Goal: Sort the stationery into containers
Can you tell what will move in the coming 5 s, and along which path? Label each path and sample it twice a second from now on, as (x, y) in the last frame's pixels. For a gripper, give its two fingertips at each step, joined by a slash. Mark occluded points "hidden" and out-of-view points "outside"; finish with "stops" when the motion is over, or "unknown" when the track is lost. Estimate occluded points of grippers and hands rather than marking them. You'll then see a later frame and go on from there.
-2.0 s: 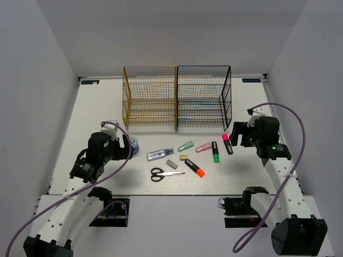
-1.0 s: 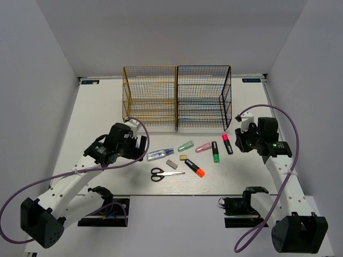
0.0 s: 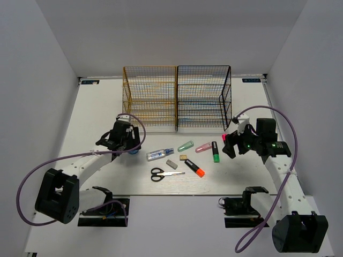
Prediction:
blue round jar: (132, 145) (132, 146) hidden (156, 81) (150, 69) (150, 69) (150, 75) (149, 75) (149, 75) (149, 76) (146, 93)
robot's left gripper: (124, 145)/(139, 144) (125, 144)/(139, 144) (135, 111)/(149, 112) (147, 80)/(160, 79) (140, 68)/(152, 64) (142, 69)/(153, 64) (142, 74)/(152, 70) stops
robot's right gripper: (223, 149)/(236, 141) (224, 148)/(233, 142) (223, 149)/(229, 144) (224, 149)/(224, 149) stops

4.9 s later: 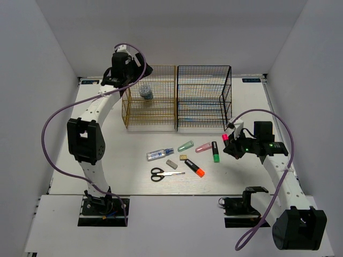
clear bottle with blue cap: (160, 154) (160, 154) (160, 154) (160, 154) (160, 154) (160, 154) (160, 154) (160, 154) (161, 143) (157, 104) (154, 78)
robot's left gripper: (139, 75)/(151, 69) (161, 81)/(165, 82) (164, 157)/(165, 159) (167, 156)/(171, 167) (167, 147)/(171, 157) (160, 143)/(165, 152) (159, 146)/(164, 155) (159, 150)/(162, 156) (161, 146)/(165, 151) (154, 94)/(159, 97) (158, 72)/(161, 77)
robot's right gripper: (223, 150)/(223, 150) (220, 153)/(225, 148) (216, 152)/(216, 152) (214, 156)/(217, 149) (214, 158)/(217, 151) (214, 158)/(217, 151) (214, 158)/(217, 151) (215, 158)/(217, 150) (215, 157)/(217, 152) (216, 156)/(216, 156) (215, 161)/(215, 160)

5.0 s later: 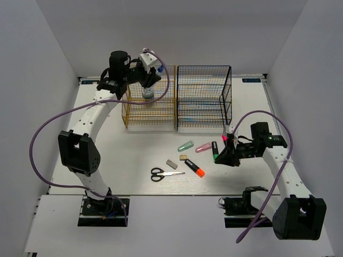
clear bottle with blue cap: (154, 77) (155, 90) (158, 96) (157, 106) (156, 108) (156, 108) (156, 108) (156, 108) (156, 108) hidden hidden
black-handled scissors: (165, 174) (165, 174) (165, 174) (165, 174) (165, 174) (165, 174) (165, 174) (165, 174) (166, 167) (164, 138) (159, 120)
grey eraser: (171, 164) (171, 164) (171, 164) (171, 164) (171, 164) (171, 164) (171, 164) (171, 164) (170, 157) stops
robot's left gripper: (158, 73)/(161, 78) (156, 85)/(158, 91) (154, 85)/(157, 94) (159, 85)/(159, 85) (159, 139)/(159, 139) (146, 164)/(150, 169) (154, 164)/(158, 171) (154, 166)/(157, 171) (155, 168)/(155, 168) (160, 140)/(160, 140) (148, 99)/(148, 99)

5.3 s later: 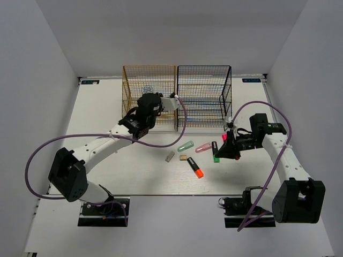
black-handled scissors: (155, 113) hidden hidden (143, 119) stops
robot's left gripper: (145, 95)/(145, 95) (137, 99)/(137, 99) (138, 101)/(138, 101) (135, 99)/(139, 105) (139, 100)/(140, 101) (134, 153)/(148, 160) (135, 159)/(147, 166) stops
robot's right gripper: (215, 155)/(215, 155) (215, 155)/(215, 155) (215, 155)/(215, 155) (215, 155)/(215, 155) (215, 158)/(216, 151) (210, 152)/(213, 137) (210, 151)/(207, 139) (206, 153)/(201, 144) (206, 154)/(201, 146) (205, 153)/(203, 150) (205, 155)/(203, 151)

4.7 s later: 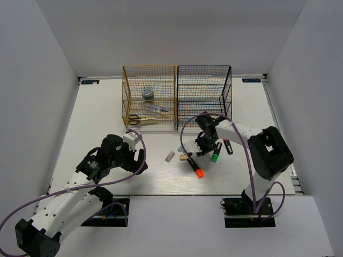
translucent pink tube: hidden hidden hidden hidden hidden hidden hidden hidden (202, 92) (190, 99) (188, 100)
robot's right gripper: (205, 153)/(203, 150) (205, 155)/(203, 152) (205, 156)/(202, 150) (204, 156)/(202, 153) (204, 161)/(203, 158) (198, 130)/(198, 127) (199, 86)/(199, 82) (200, 77)/(200, 74) (202, 77)/(203, 69) (195, 100)/(199, 85) (197, 160)/(195, 155)

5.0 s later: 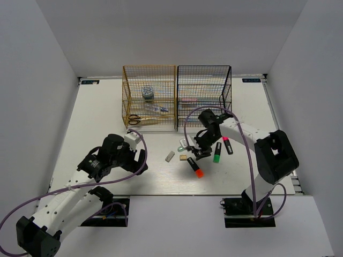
translucent green tube: (185, 146) hidden hidden hidden hidden hidden hidden hidden hidden (188, 95) (188, 95)
robot's left gripper: (134, 159)/(147, 167) (134, 159)/(147, 167) (134, 160)/(147, 167) (134, 159)/(147, 167) (134, 159)/(147, 167) (134, 160)/(147, 167) (134, 160)/(147, 167) (134, 160)/(147, 167) (134, 160)/(147, 168) (143, 165)/(143, 165) (160, 151)/(172, 159)
robot's right gripper: (196, 160)/(192, 153) (189, 151)/(185, 143) (189, 149)/(183, 142) (188, 154)/(184, 150) (187, 153)/(185, 150) (187, 131)/(186, 128) (197, 77)/(198, 73) (199, 78)/(199, 75) (203, 82)/(202, 72) (205, 82)/(206, 80) (212, 145)/(217, 139)

